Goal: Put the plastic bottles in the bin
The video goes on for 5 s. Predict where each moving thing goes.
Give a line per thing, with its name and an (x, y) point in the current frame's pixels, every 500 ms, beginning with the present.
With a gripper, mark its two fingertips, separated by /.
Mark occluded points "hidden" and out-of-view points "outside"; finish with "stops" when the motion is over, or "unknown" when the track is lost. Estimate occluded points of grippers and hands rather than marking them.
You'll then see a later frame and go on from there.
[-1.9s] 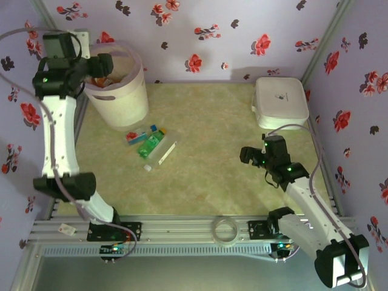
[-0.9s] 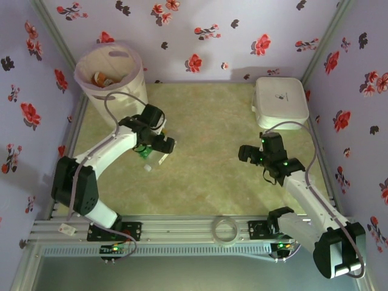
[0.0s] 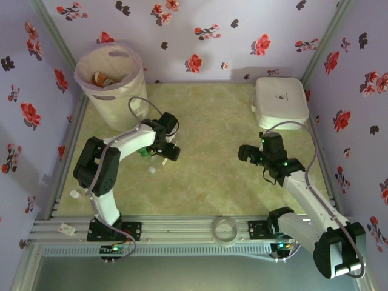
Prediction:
clear bottle with white cap: (165, 151) (168, 143) (170, 135) (171, 107) (150, 56) (128, 58) (105, 59) (109, 68) (112, 72) stops
robot's left gripper: (149, 147)/(165, 154) (152, 146)/(164, 152) (155, 142)/(165, 147) (159, 107)/(170, 112) (133, 62)/(145, 62) (86, 48)/(96, 42) (88, 67)/(98, 62) (96, 84)/(106, 81) (93, 84)/(113, 79) (91, 71)/(107, 65) (100, 77)/(110, 74)

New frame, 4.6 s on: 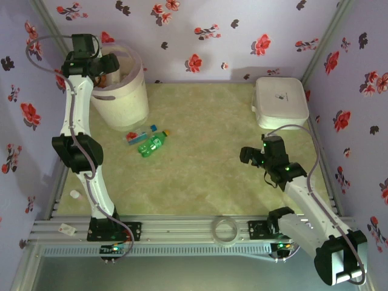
green bottle with yellow cap: (153, 144) (153, 144) (153, 144) (153, 144) (153, 144) (154, 144) (155, 144) (161, 137) (167, 130) (145, 104) (112, 71)
robot's left gripper: (92, 70)/(106, 66) (101, 77)/(110, 74) (92, 67)/(108, 63) (89, 55)/(118, 56) (145, 112)/(165, 123) (138, 131)/(156, 141) (138, 139)/(154, 147) (141, 145)/(155, 151) (147, 141)/(159, 146) (144, 78)/(158, 81) (95, 66)/(108, 64)

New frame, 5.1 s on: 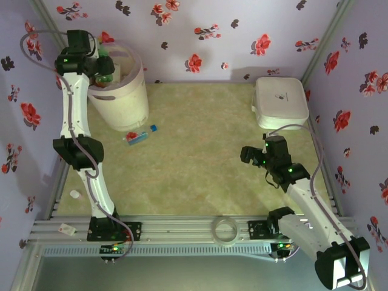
green bottle with yellow cap: (103, 62) (100, 70) (100, 73) (102, 76) stops
clear bottle with blue cap and flower label: (140, 135) (140, 135) (140, 135) (140, 135) (140, 135) (140, 135) (140, 135) (140, 135) (140, 135) (152, 130) (163, 126)
robot's left gripper: (89, 72)/(101, 70) (86, 84)/(97, 82) (85, 85)/(100, 82) (85, 84)/(107, 79) (81, 74)/(104, 69) (65, 62)/(92, 56) (72, 103)/(96, 92) (92, 150)/(106, 136) (103, 149)/(115, 136) (111, 145)/(123, 134) (136, 140)/(150, 134)

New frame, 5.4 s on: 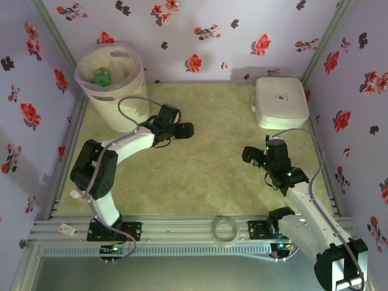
clear bottle with blue cap and flower label: (172, 122) (179, 121) (180, 121) (181, 120) (182, 118) (184, 116) (164, 77) (121, 50) (112, 60) (119, 68) (124, 73)
robot's left gripper: (166, 130)/(181, 128) (157, 126)/(175, 125) (161, 115)/(180, 111) (163, 103)/(181, 112) (165, 111)/(178, 119) (168, 113)/(177, 118) (168, 74)/(179, 77) (90, 50)/(101, 46) (97, 70)/(106, 67) (95, 80)/(118, 75) (77, 69)/(102, 63)
robot's right gripper: (249, 148)/(269, 153) (249, 148)/(269, 154) (251, 148)/(271, 154) (252, 150)/(272, 156) (253, 150)/(273, 156) (253, 150)/(273, 156) (253, 149)/(274, 155) (254, 149)/(274, 155) (252, 147)/(273, 153) (253, 145)/(273, 152) (255, 128)/(277, 133)

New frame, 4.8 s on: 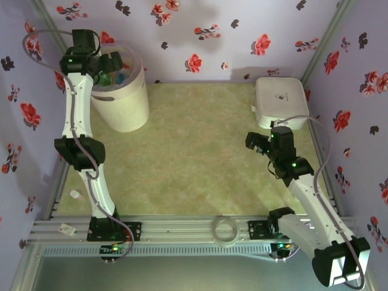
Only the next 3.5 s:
robot's left gripper: (84, 72)/(107, 66) (67, 84)/(98, 78) (96, 136)/(120, 132) (98, 136)/(121, 131) (93, 134)/(116, 128) (94, 134)/(116, 128) (95, 144)/(115, 138) (95, 142)/(116, 135)
robot's right gripper: (253, 134)/(275, 140) (258, 123)/(282, 128) (263, 125)/(286, 131) (263, 135)/(285, 140) (263, 133)/(285, 138) (266, 131)/(287, 136) stops

